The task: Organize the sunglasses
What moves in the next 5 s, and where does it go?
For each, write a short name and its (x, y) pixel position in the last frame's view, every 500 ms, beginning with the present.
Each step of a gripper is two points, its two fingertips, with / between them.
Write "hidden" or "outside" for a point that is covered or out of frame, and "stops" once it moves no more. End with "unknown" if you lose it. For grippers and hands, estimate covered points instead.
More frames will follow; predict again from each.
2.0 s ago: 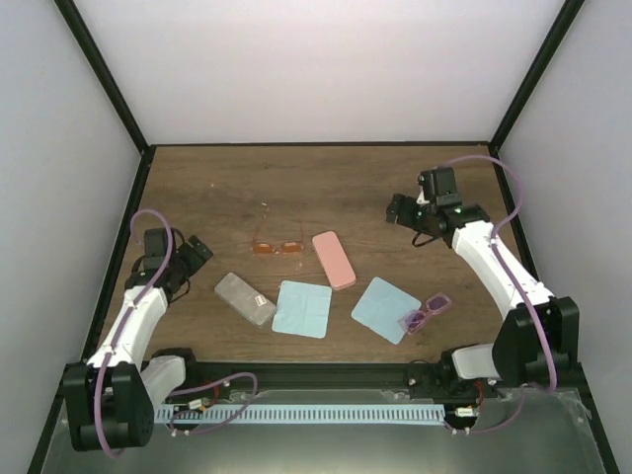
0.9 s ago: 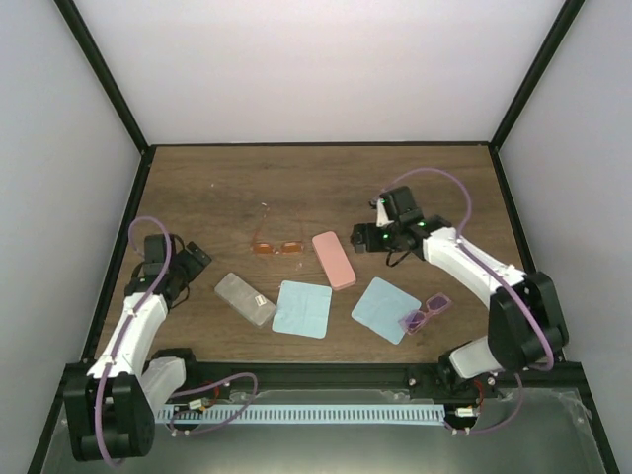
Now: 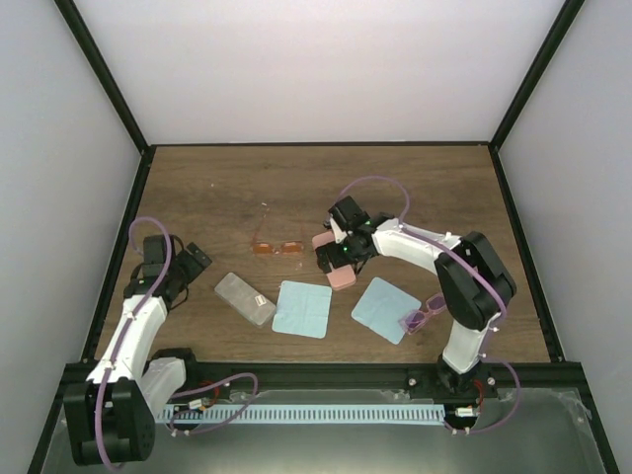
pink glasses case: (334, 260) (334, 260) (334, 260) (334, 260) (334, 260) (321, 241) (313, 225) (310, 218) (314, 219) (316, 215) (318, 211)
left gripper: (193, 244)/(210, 262) (193, 246)/(211, 264) (193, 248)/(211, 265) (194, 249)/(211, 267) (193, 250)/(210, 267) (214, 233)/(216, 247) (271, 211)/(270, 218) (297, 201)/(295, 205) (297, 204)/(295, 208) stops
right gripper: (317, 250)/(329, 272) (315, 250)/(328, 272) (314, 251)/(328, 272) (315, 251)/(329, 273) (319, 252)/(329, 272) (310, 240)/(318, 249) (306, 225)/(314, 232) (305, 218)/(313, 224) (311, 217)/(318, 223) (313, 215)/(319, 220) (314, 212)/(320, 217)

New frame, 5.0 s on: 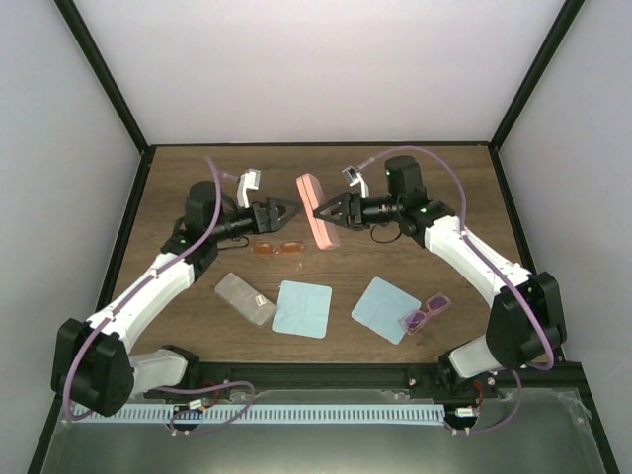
pink glasses case: (318, 211) (319, 213) (321, 215) (322, 217) (323, 219) (324, 217) (320, 215) (315, 215) (313, 220) stops
left gripper: (302, 204)/(298, 211) (319, 212)/(314, 220) (317, 213)/(313, 219) (316, 212)/(312, 218) (315, 212)/(311, 218) (312, 216)/(309, 221) (313, 223)/(310, 228) (316, 212)/(312, 218) (309, 214)/(306, 219) (302, 217)/(299, 221) (310, 214)/(306, 219)
right gripper: (314, 212)/(320, 217) (315, 214)/(321, 219) (317, 215)/(323, 220) (320, 216)/(326, 221) (322, 217)/(328, 221) (328, 211)/(333, 216) (327, 210)/(332, 215) (323, 208)/(329, 213) (321, 210)/(327, 215) stops

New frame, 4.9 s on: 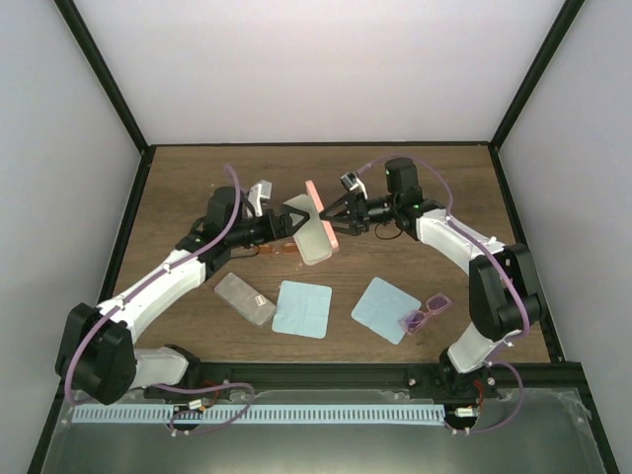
pink glasses case: (312, 224) (312, 215) (311, 206) (309, 195) (312, 193) (319, 202) (326, 218) (331, 227) (324, 228) stops
left gripper: (310, 214)/(306, 220) (311, 209)/(307, 215) (310, 204)/(306, 210) (303, 200)/(300, 205) (300, 198)/(298, 203) (304, 204)/(302, 209) (313, 212)/(311, 217) (323, 216)/(320, 223) (324, 220)/(317, 226) (343, 211)/(338, 222) (361, 212)/(359, 225)
right gripper: (319, 214)/(327, 221) (321, 205)/(329, 211) (323, 195)/(330, 201) (322, 185)/(329, 191) (321, 183)/(331, 194) (327, 192)/(344, 210) (340, 209)/(361, 229) (343, 216)/(365, 234) (345, 221)/(367, 238) (355, 219)/(371, 232) (373, 215)/(382, 223)

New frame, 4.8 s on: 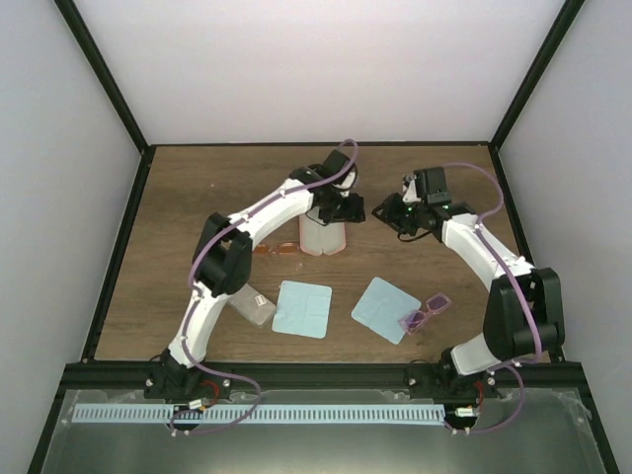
orange sunglasses: (274, 241) (269, 239) (264, 238) stops
light blue cleaning cloth: (386, 310) (386, 310) (386, 310) (386, 310) (386, 310) (386, 310) (386, 310) (380, 304) (374, 297) (369, 291) (369, 291)
left gripper: (362, 207)/(361, 220) (357, 220)/(355, 234) (352, 231)/(349, 246) (354, 238)/(349, 254) (368, 257)/(361, 272) (378, 278)/(371, 289) (379, 294)/(374, 298) (373, 290)/(368, 293) (366, 283)/(360, 287) (359, 277)/(354, 280) (358, 276)/(353, 279)
right gripper: (372, 211)/(381, 219) (374, 223)/(382, 230) (374, 230)/(383, 237) (373, 230)/(382, 237) (399, 231)/(407, 240) (421, 233)/(429, 245) (425, 235)/(433, 250) (417, 242)/(425, 256) (406, 250)/(416, 262) (395, 259)/(407, 269) (392, 269)/(403, 277)

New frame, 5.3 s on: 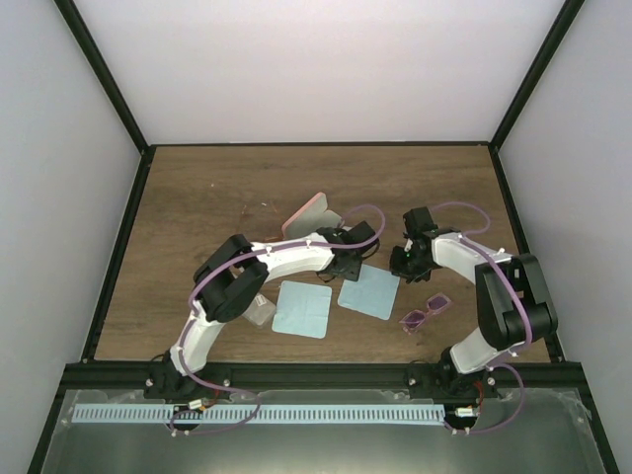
left gripper: (357, 276)/(353, 279) (357, 277)/(352, 280) (354, 277)/(349, 280) (353, 277)/(348, 280) (353, 278)/(348, 281) (353, 278)/(348, 281) (353, 278)/(348, 281) (353, 278)/(348, 281) (355, 267)/(350, 269) stops
right gripper: (391, 271)/(400, 277) (390, 271)/(398, 277) (388, 269)/(397, 275) (387, 266)/(397, 272) (387, 268)/(397, 273) (386, 272)/(396, 278) (385, 272)/(395, 277) (382, 270)/(392, 274) (381, 267)/(391, 271) stops

